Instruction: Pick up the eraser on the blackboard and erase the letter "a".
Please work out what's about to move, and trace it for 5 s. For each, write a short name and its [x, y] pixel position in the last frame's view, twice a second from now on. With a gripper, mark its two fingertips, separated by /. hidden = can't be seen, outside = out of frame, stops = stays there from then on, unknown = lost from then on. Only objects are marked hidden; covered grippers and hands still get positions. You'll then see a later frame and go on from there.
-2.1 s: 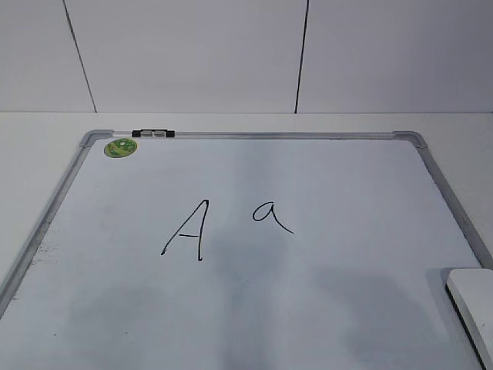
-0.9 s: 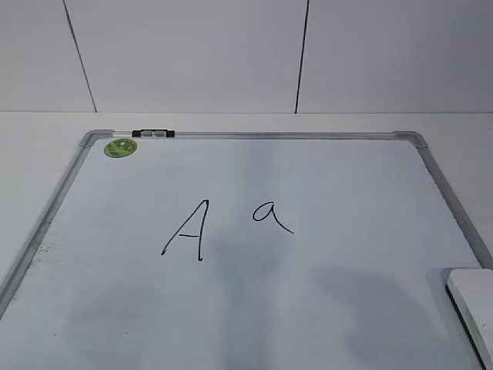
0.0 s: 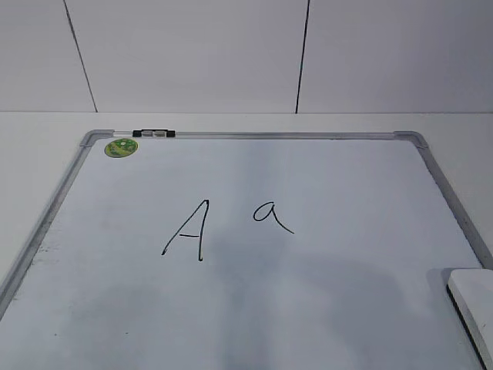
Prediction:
robot's right gripper: outside outside outside outside outside outside [489, 335]/outside [477, 334]/outside [479, 330]/outside [477, 333]/outside [472, 342]/outside

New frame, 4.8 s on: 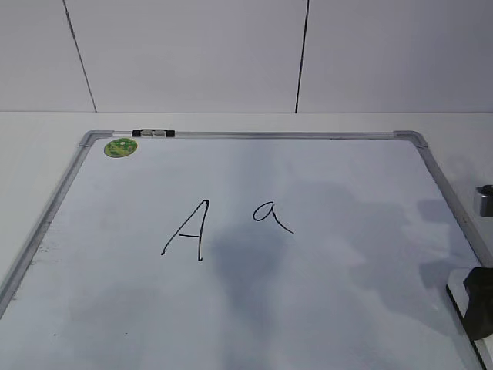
white rectangular eraser: [491, 325] [491, 325] [491, 325] [491, 325] [491, 325] [489, 321] [481, 287] [458, 291] [461, 271] [454, 278] [454, 278]
robot's right gripper: [474, 338]/outside [470, 341]/outside [472, 340]/outside [475, 340]/outside [475, 339]/outside [469, 335]/outside [460, 291]/outside [432, 296]/[478, 292] [437, 275]/[485, 269] [432, 283]/[479, 272] [432, 283]/[480, 272]

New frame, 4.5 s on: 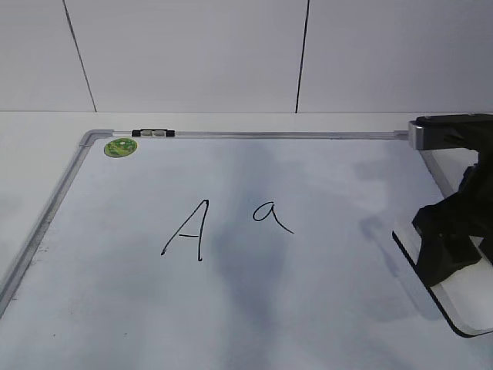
white rectangular eraser: [454, 278] [454, 278] [454, 278] [453, 278] [451, 278] [449, 277] [449, 277] [452, 276] [455, 276] [443, 265] [396, 235]
robot's left gripper: outside outside outside/[4, 153] [8, 186]/[26, 183] [22, 177]/[39, 174] [34, 201]/[51, 200] [41, 216]/[58, 215] [45, 216]/[62, 215] [55, 216]/[56, 216] stops
robot's right gripper: [432, 283]/[479, 272] [433, 283]/[480, 272] [432, 282]/[479, 272] [432, 282]/[480, 271] [426, 283]/[474, 274] [424, 281]/[472, 273] [424, 281]/[472, 272] [423, 280]/[471, 272] [423, 280]/[470, 271] [433, 272]/[481, 261] [374, 239]/[416, 225]

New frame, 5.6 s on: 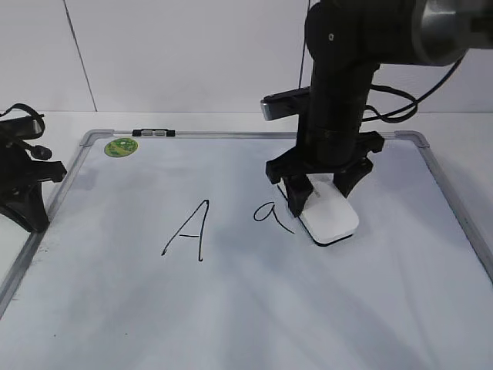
white rectangular eraser: [319, 210] [304, 217] [303, 216] [283, 226] [274, 230] [277, 228] [296, 206] [315, 156] [352, 86] [403, 32] [441, 22]
robot's right gripper: [299, 211]/[335, 197] [283, 218]/[318, 206] [281, 219]/[316, 207] [260, 230]/[295, 215] [252, 236]/[286, 218] [257, 233]/[291, 217] [277, 220]/[312, 208] [294, 177]/[331, 164] [328, 87]/[375, 75] [384, 9]/outside outside

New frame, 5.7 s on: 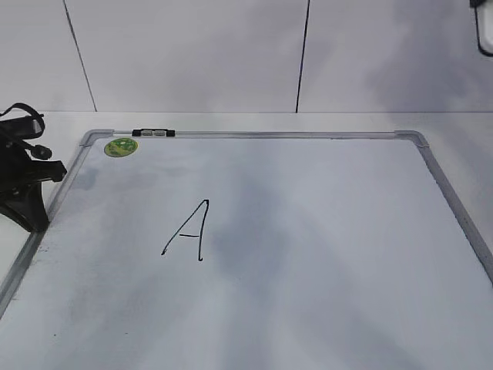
white rectangular eraser: [491, 8] [483, 55] [470, 111] [454, 162] [446, 180] [445, 183] [446, 188] [448, 193] [451, 199] [447, 202] [442, 203]
robot's right gripper: [483, 1]/outside [448, 55]/outside [449, 125]/outside [431, 159]/[477, 155] [422, 183]/[467, 180] [422, 185]/[466, 182] [417, 191]/[461, 189] [421, 193]/[464, 190] [427, 201]/[470, 199] [424, 202]/[467, 201] [418, 204]/[461, 204]

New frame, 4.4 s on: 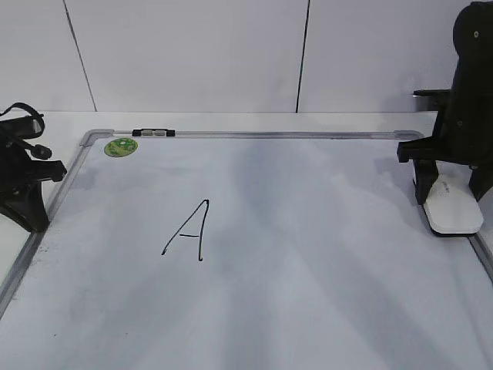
white rectangular eraser: [448, 202] [444, 203] [438, 206] stops
robot's left gripper: [58, 215]/[59, 215] [59, 215]/[60, 215] [59, 215]/[60, 215] [59, 215]/[60, 215] [59, 215]/[60, 215] [59, 215]/[60, 215] [60, 214]/[61, 214] [61, 213]/[62, 213] [62, 213]/[63, 213] [55, 213]/[64, 212] [42, 183]/[62, 181]
robot's right gripper: [426, 201]/[469, 201] [421, 202]/[464, 201] [416, 208]/[459, 207] [415, 209]/[460, 207] [414, 209]/[459, 207] [414, 205]/[459, 204] [413, 197]/[458, 197] [418, 152]/[466, 155] [434, 116]/[485, 120] [427, 115]/[477, 122] [428, 112]/[478, 118]

